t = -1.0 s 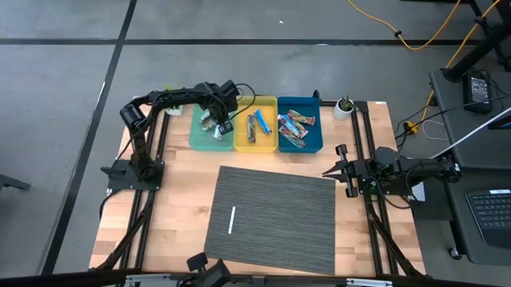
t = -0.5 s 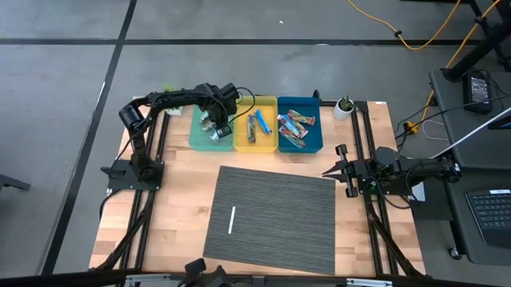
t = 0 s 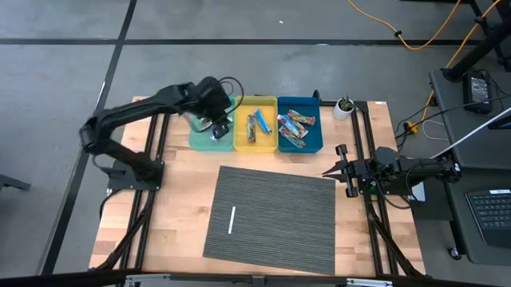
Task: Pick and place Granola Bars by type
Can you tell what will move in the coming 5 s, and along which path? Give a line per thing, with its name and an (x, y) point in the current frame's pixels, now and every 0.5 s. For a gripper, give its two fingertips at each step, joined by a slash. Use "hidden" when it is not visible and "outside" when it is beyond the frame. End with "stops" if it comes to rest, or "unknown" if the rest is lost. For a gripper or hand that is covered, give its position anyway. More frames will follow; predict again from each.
robot's left gripper: (228, 117)/(230, 123) (233, 165)/(233, 166) (205, 161)/(205, 161) (195, 153)/(195, 153) (202, 164)/(202, 164) (203, 161)/(203, 161) stops

